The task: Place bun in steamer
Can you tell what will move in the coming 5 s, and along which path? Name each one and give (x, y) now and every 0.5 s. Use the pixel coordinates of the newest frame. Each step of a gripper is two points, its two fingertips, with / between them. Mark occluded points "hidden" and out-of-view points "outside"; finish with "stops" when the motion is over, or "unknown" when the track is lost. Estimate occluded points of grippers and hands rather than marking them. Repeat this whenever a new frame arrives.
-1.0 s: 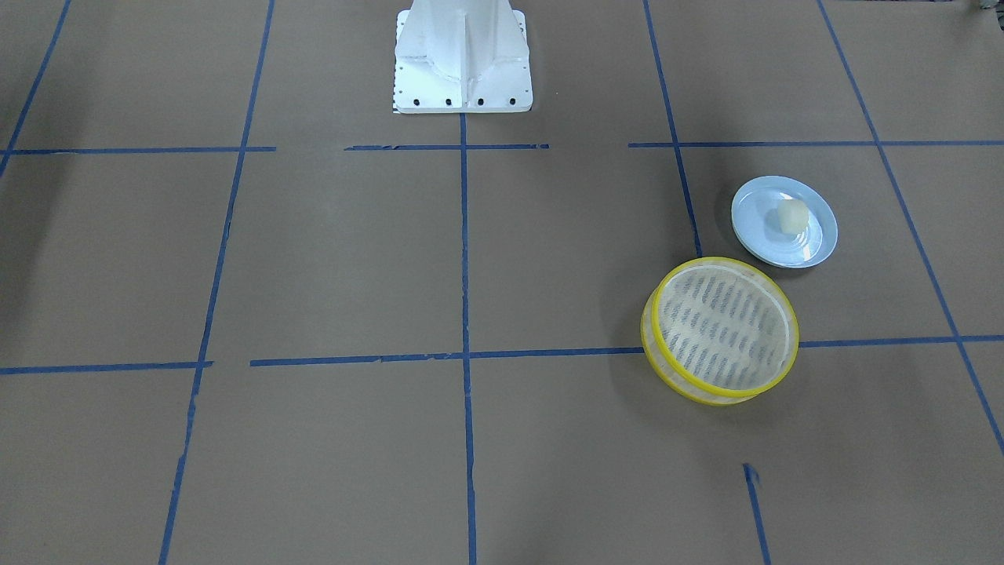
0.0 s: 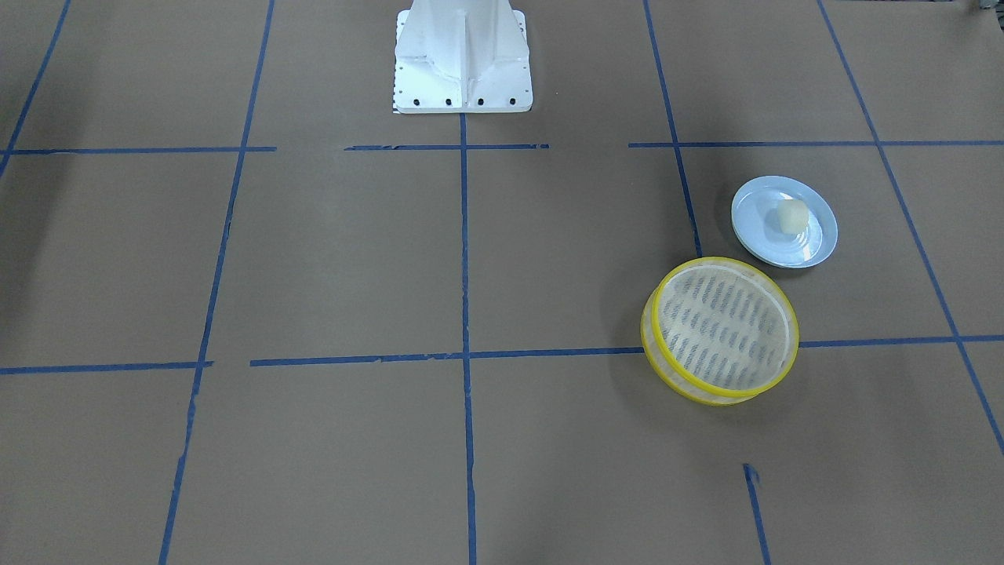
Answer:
white bun: (792, 217) (792, 217) (792, 217) (792, 217) (792, 217) (792, 217) (792, 217) (792, 216) (792, 215) (792, 250) (778, 280)
robot's left gripper: outside outside/(994, 220) (929, 235)/(877, 229) (860, 223)/(814, 220) (825, 219)/(779, 218) (816, 217)/(771, 217) (809, 219)/(775, 218) (804, 219)/(777, 218) (795, 217)/(778, 216) (797, 251)/(779, 251) (768, 312)/(750, 313)

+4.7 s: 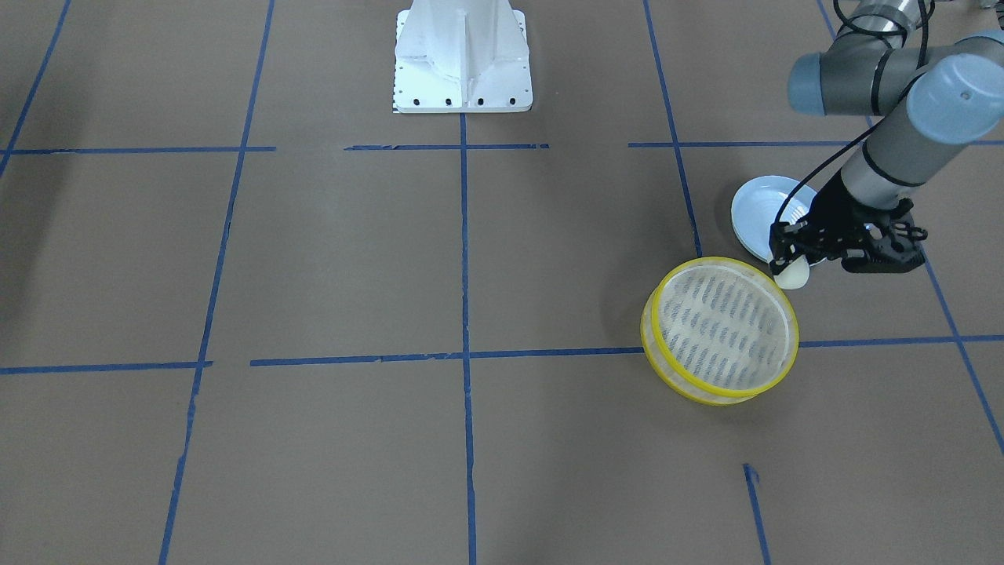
white bun: (792, 272) (767, 287) (742, 302) (726, 312) (722, 316) stops
robot's left gripper: (785, 284)/(767, 284) (751, 316)/(733, 317) (730, 315)/(712, 316) (728, 316)/(711, 317) (726, 320)/(708, 321) (727, 320)/(705, 322) (745, 322)/(700, 325) (856, 328)/(796, 329) outside/(982, 249) outside outside

